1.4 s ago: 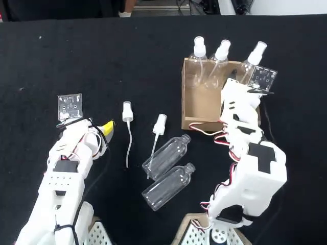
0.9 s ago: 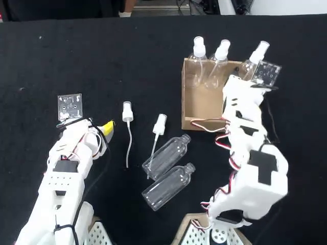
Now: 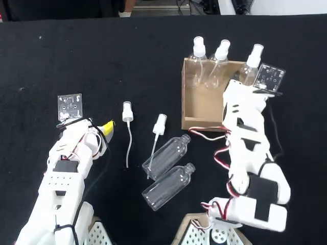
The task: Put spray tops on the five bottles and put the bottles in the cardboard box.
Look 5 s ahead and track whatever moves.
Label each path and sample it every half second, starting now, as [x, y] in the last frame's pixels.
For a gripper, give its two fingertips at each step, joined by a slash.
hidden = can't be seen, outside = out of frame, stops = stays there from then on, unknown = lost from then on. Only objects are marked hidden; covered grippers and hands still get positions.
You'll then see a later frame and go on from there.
right gripper: [237, 71]/[257, 82] [245, 80]/[264, 90] [253, 89]/[271, 99] [257, 100]/[275, 108] [245, 101]/[262, 107] [235, 98]/[252, 104] [238, 100]/[251, 104] [241, 99]/[249, 102] [241, 95]/[248, 97] stops

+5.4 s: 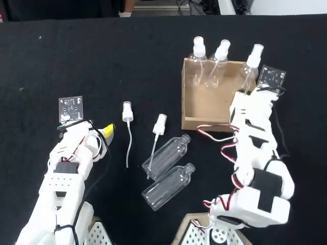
clear bottle with white spray top: [247, 73] [247, 72] [247, 72] [248, 71] [247, 70] [247, 68] [246, 67] stops
right gripper: [243, 90]/[249, 92] [242, 88]/[248, 90] [241, 87]/[247, 89] [242, 84]/[248, 86] [241, 85]/[247, 87] [240, 85]/[247, 87] [240, 84]/[247, 86] [242, 82]/[248, 84] [242, 84]/[249, 86] [241, 90]/[248, 92] [236, 124]/[248, 124]

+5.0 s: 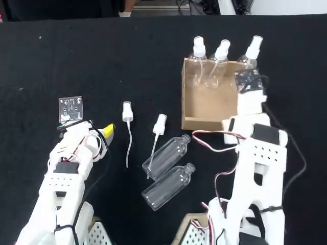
clear plastic bottle: [166, 157] [166, 157] [166, 157] [166, 157] [168, 160] [167, 163] [164, 163] [164, 164] [166, 167] [158, 168] [156, 168]
clear plastic bottle: [168, 187] [168, 187] [168, 187] [168, 187] [169, 189] [171, 192] [172, 193] stops
left gripper: [86, 129]/[113, 125] [85, 129]/[112, 125] [84, 128]/[110, 126] [83, 128]/[108, 127] [87, 130]/[113, 130] [90, 132]/[116, 132] [87, 132]/[112, 131] [81, 132]/[105, 130] [80, 132]/[104, 129] [82, 132]/[107, 129] [80, 132]/[103, 128]
right gripper: [236, 124]/[248, 124] [214, 130]/[228, 129] [192, 136]/[207, 134] [170, 142]/[187, 139] [168, 151]/[188, 149] [163, 154]/[185, 155] [156, 150]/[177, 152] [156, 149]/[178, 151] [165, 152]/[184, 156] [152, 152]/[173, 153] [147, 149]/[170, 150]

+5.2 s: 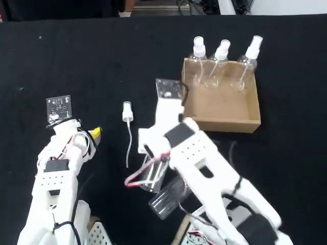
clear plastic bottle: [156, 167] [154, 168] [153, 160] [153, 151] [166, 112] [285, 155] [286, 177] [287, 175] [288, 174] [290, 172] [292, 168]
right gripper: [148, 148]/[171, 149] [144, 161]/[166, 163] [143, 154]/[163, 152] [142, 147]/[160, 141] [155, 113]/[174, 102] [272, 152]/[289, 141] [274, 173]/[293, 165] [276, 174]/[294, 165] [277, 173]/[295, 165] [279, 167]/[297, 161] [281, 159]/[300, 155]

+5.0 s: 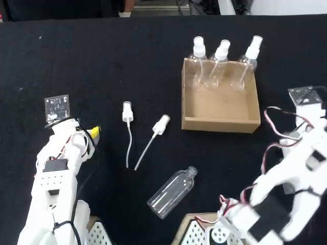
clear plastic bottle: [292, 168] [276, 159] [260, 150] [244, 141] [243, 141] [198, 125] [147, 110] [145, 116] [146, 119] [142, 124] [140, 126]
white spray top with tube: [128, 128] [128, 128] [128, 128] [128, 128] [118, 130] [88, 114] [64, 75] [105, 50] [110, 53] [123, 65] [118, 62]
left gripper: [77, 132]/[99, 127] [91, 124]/[111, 121] [105, 117]/[123, 116] [119, 110]/[136, 110] [115, 111]/[125, 112] [83, 88]/[97, 86] [48, 48]/[68, 45] [92, 24]/[113, 23] [91, 28]/[112, 25] [107, 39]/[130, 39] [102, 38]/[125, 38]
right gripper: [281, 159]/[300, 155] [264, 149]/[285, 146] [248, 140]/[270, 137] [232, 130]/[255, 128] [232, 131]/[254, 128] [186, 121]/[209, 113] [132, 109]/[157, 91] [130, 113]/[154, 95] [131, 116]/[154, 100] [126, 124]/[150, 105] [124, 126]/[147, 107]

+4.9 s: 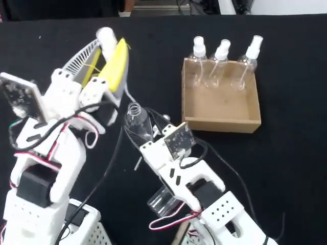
clear plastic bottle: [140, 127] [141, 125] [141, 125] [144, 123] [147, 121] [147, 121] [147, 121] [146, 122] [156, 122] [220, 122] [285, 122]
white spray top with tube: [117, 62] [122, 62] [138, 66] [142, 88] [146, 106] [146, 106] [145, 105] [144, 105] [157, 105] [226, 103] [296, 101]
left gripper: [100, 39]/[124, 38] [108, 37]/[129, 37] [131, 42]/[151, 44] [115, 59]/[139, 60] [104, 73]/[132, 73] [114, 74]/[143, 80] [98, 81]/[125, 83] [80, 91]/[106, 89] [83, 107]/[106, 103] [83, 108]/[105, 103] [83, 110]/[104, 104]
right gripper: [124, 126]/[147, 108] [126, 126]/[148, 106] [126, 124]/[149, 105] [129, 121]/[152, 103] [132, 118]/[155, 102] [132, 118]/[155, 102] [132, 118]/[155, 102] [131, 119]/[155, 102] [142, 118]/[167, 105] [208, 113]/[232, 111] [273, 108]/[297, 117]

